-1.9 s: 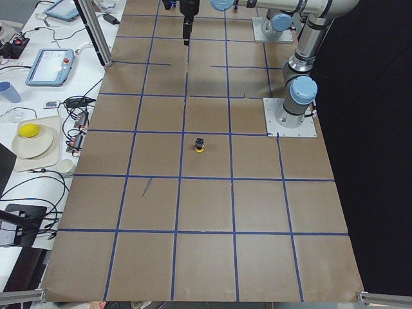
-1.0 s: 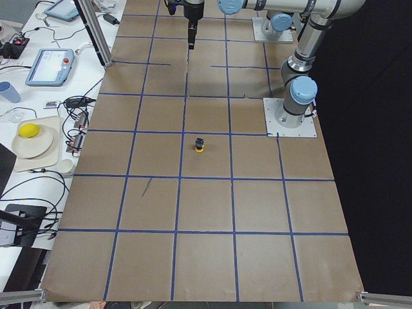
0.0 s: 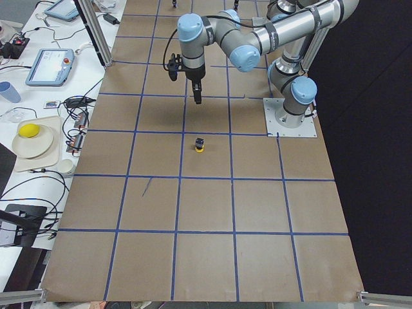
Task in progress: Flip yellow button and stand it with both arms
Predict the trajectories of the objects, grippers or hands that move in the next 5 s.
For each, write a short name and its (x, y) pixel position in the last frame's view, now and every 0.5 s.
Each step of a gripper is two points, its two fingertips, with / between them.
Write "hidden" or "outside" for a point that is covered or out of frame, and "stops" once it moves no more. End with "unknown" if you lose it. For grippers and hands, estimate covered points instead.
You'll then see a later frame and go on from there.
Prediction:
yellow button with black body: (200, 145) (200, 145) (200, 145) (200, 145) (200, 145) (193, 129) (184, 110) (177, 93) hidden hidden hidden
robot's left gripper: (203, 117)/(202, 100) (202, 136)/(205, 119) (200, 145)/(205, 129) (200, 149)/(205, 134) (200, 151)/(205, 137) (199, 148)/(202, 142) (194, 140)/(197, 134) (176, 90)/(178, 84) (174, 22)/(175, 14) outside outside

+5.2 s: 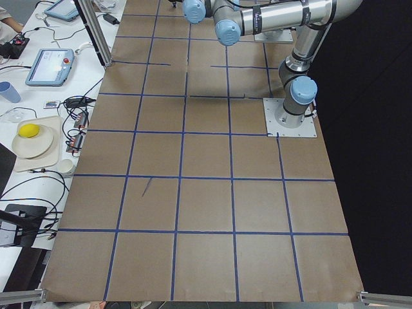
robot's left gripper: outside outside outside outside outside outside outside outside outside (183, 3)/outside (187, 36)/(184, 20)

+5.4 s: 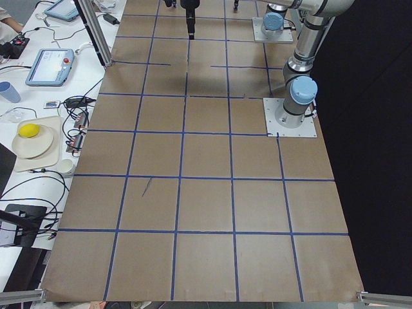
robot's right gripper: outside outside outside outside (197, 3)/(196, 0) (198, 7)/(198, 4) stops

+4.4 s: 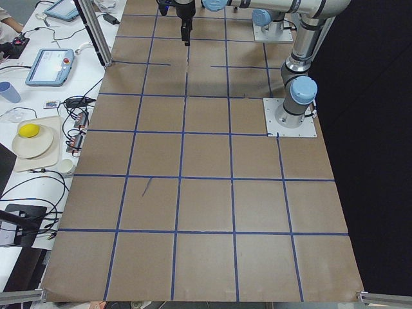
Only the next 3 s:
robot's right gripper: (199, 10)/(199, 6) (200, 9)/(199, 4) (202, 4)/outside outside outside outside outside

